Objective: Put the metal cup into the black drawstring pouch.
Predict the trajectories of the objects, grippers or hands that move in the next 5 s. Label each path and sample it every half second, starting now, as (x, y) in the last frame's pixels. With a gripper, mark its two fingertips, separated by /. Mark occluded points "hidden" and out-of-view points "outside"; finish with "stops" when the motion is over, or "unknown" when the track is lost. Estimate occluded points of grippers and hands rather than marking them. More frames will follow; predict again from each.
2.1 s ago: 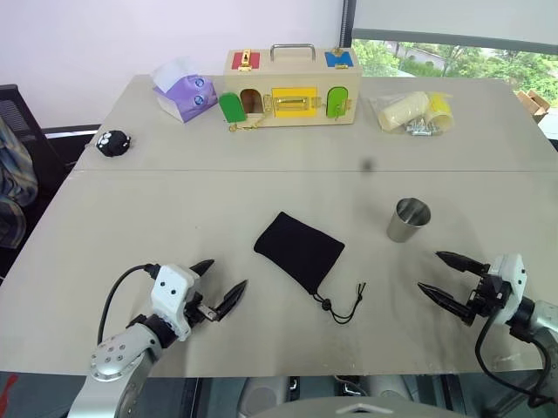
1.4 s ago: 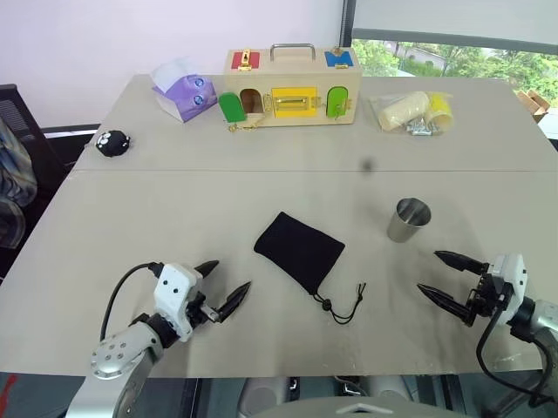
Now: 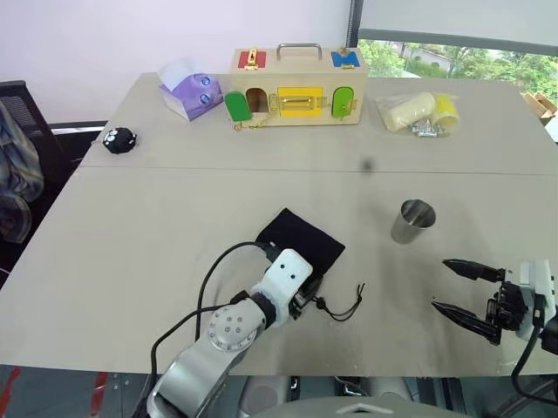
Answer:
black drawstring pouch: (301, 246) (295, 234) (290, 214) (289, 204) (289, 204) (282, 203) (272, 201) (267, 200) stops
left gripper: (299, 253)/(323, 273) (295, 247)/(300, 251) (291, 228)/(295, 231) (288, 215)/(292, 218) (287, 214)/(290, 218) (275, 207)/(287, 219) (259, 199)/(281, 222) (250, 194)/(278, 223) (254, 196)/(281, 226) (254, 198)/(279, 222) (262, 212)/(270, 220)
right gripper: (441, 261)/(431, 302) (440, 247)/(429, 288) (432, 210)/(417, 252) (401, 214)/(393, 254) (399, 228)/(399, 233) (394, 227)/(394, 233) (391, 225)/(391, 230) (391, 206)/(390, 211) (397, 208)/(395, 214) (389, 219)/(386, 225) (389, 228)/(388, 234)

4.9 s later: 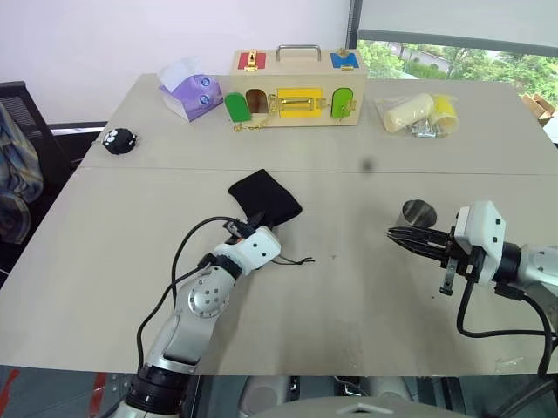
black drawstring pouch: (265, 200) (258, 195) (265, 190) (272, 184) (275, 182) (282, 181) (288, 180) (285, 185) (287, 185) (291, 183) (293, 180)
metal cup: (414, 222) (417, 222) (421, 221) (425, 220) (403, 210) (365, 193) (327, 176) (304, 185) (298, 186) stops
left gripper: (264, 212)/(273, 220) (255, 215)/(261, 218) (262, 202)/(267, 205) (269, 188)/(273, 192) (273, 184)/(277, 187) (281, 180)/(285, 183) (289, 176)/(292, 179) (291, 175)/(295, 179) (291, 172)/(294, 176) (290, 168)/(293, 172) (289, 164)/(292, 167)
right gripper: (388, 229)/(387, 235) (391, 223)/(390, 229) (404, 226)/(401, 231) (417, 229)/(413, 233) (395, 218)/(391, 222) (354, 197)/(350, 201) (313, 176)/(309, 180) (295, 193)/(292, 197) (302, 192)/(295, 205) (321, 188)/(304, 214) (299, 219)/(280, 238)

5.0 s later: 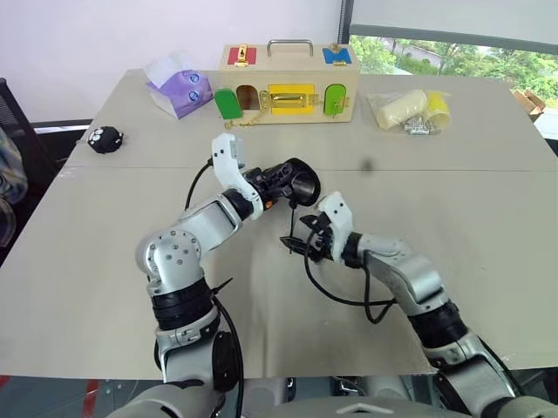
black drawstring pouch: (293, 180) (292, 181) (315, 161) (302, 172) (302, 171) (306, 185) (315, 172) (324, 162) (330, 182) (318, 187) (312, 182)
left gripper: (289, 164)/(292, 167) (286, 165)/(289, 168) (286, 163)/(308, 163) (293, 118)/(322, 133) (305, 125)/(310, 128) (301, 145)/(305, 148) (296, 164)/(304, 169) (290, 183)/(304, 192) (310, 102)/(327, 115) (311, 104)/(328, 116) (316, 119)/(328, 129)
right gripper: (299, 219)/(280, 238) (298, 221)/(296, 226) (348, 84)/(345, 91) (296, 92)/(295, 100) (292, 96)/(291, 104) (336, 0)/(333, 0) (341, 0)/(338, 0) (344, 0)/(341, 0) (289, 60)/(286, 69) (294, 77)/(292, 85) (325, 43)/(322, 47)

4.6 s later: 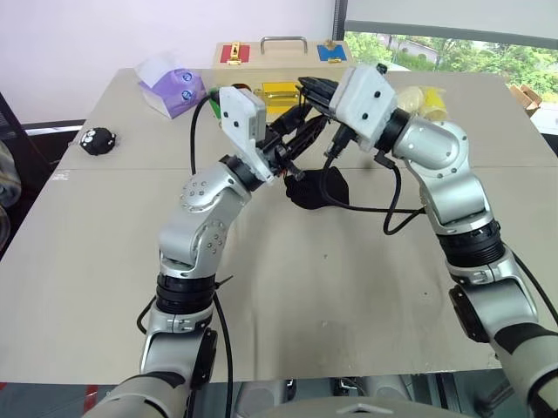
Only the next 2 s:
black drawstring pouch: (318, 187) (311, 181) (308, 176) (319, 174) (338, 169)
left gripper: (312, 104)/(328, 116) (316, 123)/(328, 132) (313, 148)/(322, 155) (280, 191)/(296, 200) (257, 241)/(275, 251)
right gripper: (298, 77)/(296, 85) (331, 34)/(328, 38) (356, 18)/(351, 19) (351, 107)/(338, 113) (385, 206)/(370, 229)

